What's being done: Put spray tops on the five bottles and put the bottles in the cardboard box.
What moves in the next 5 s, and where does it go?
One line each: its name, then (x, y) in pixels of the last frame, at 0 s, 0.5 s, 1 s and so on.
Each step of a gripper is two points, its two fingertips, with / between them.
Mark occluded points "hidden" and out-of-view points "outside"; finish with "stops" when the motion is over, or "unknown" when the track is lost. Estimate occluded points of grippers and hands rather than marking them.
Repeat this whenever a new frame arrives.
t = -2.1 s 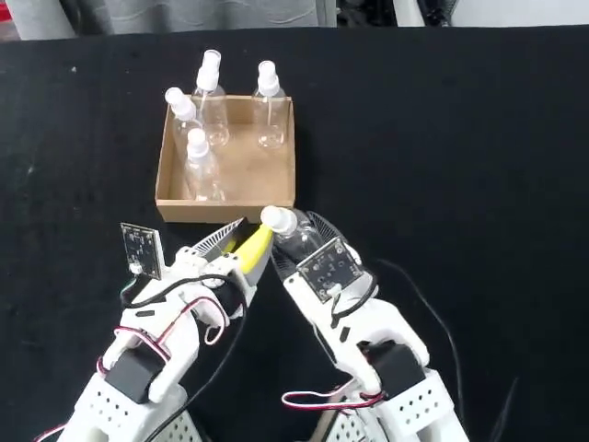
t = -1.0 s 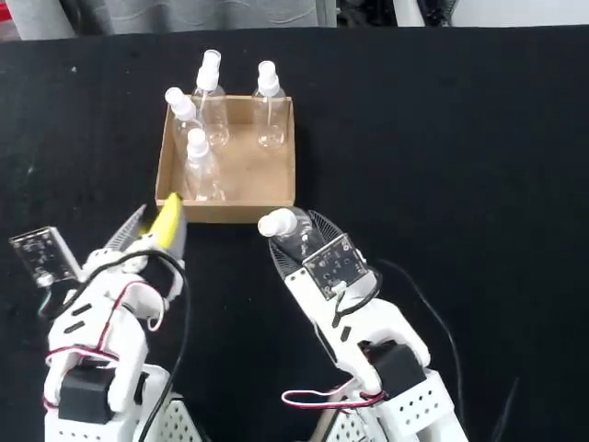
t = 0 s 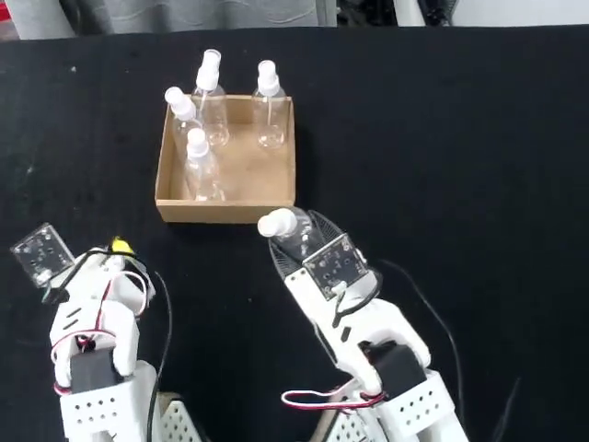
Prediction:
clear spray bottle with white top: (295, 235) (294, 234) (293, 232) (294, 229) (308, 212) (320, 180) (295, 141) (282, 140) (274, 141) (269, 143) (266, 149)
left gripper: (111, 242)/(117, 238) (121, 255)/(127, 252) (128, 266)/(135, 264) stops
right gripper: (270, 239)/(307, 211) (270, 236)/(308, 212) (270, 232)/(310, 213) (271, 229)/(311, 212) (283, 214)/(329, 193) (293, 187)/(345, 164) (269, 138)/(317, 123) (257, 138)/(302, 125) (250, 140)/(293, 128) (246, 142)/(288, 133) (244, 150)/(285, 141)

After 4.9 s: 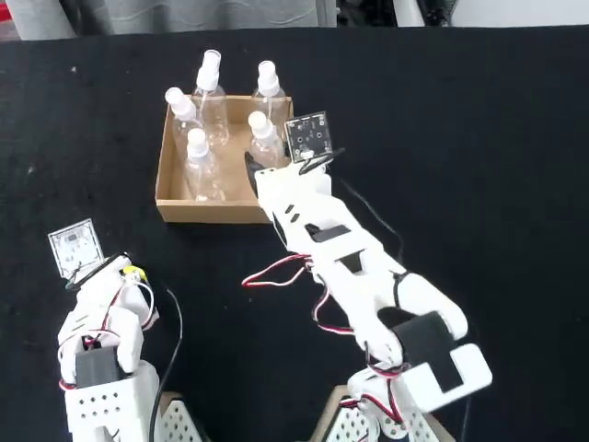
right gripper: (245, 151)/(285, 142) (243, 146)/(283, 138) (241, 152)/(287, 140) (241, 157)/(290, 142) (245, 163)/(292, 146) (250, 173)/(294, 153) (262, 192)/(306, 170) (279, 211)/(325, 191) (300, 223)/(346, 207) (310, 234)/(349, 218) (313, 243)/(343, 230)

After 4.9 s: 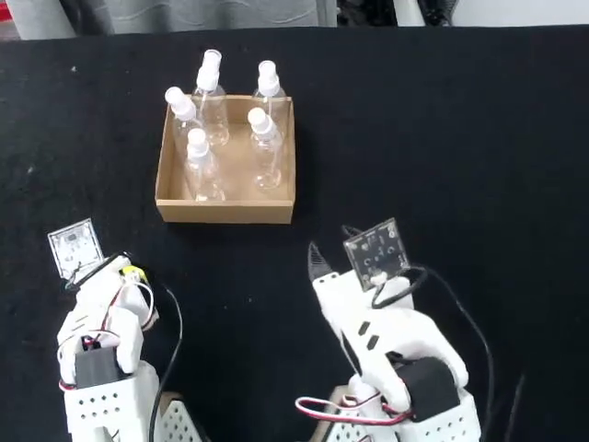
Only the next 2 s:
right gripper: (311, 241)/(343, 227) (321, 250)/(344, 244) (322, 275)/(343, 265) (329, 300)/(343, 289) (331, 305)/(343, 294)

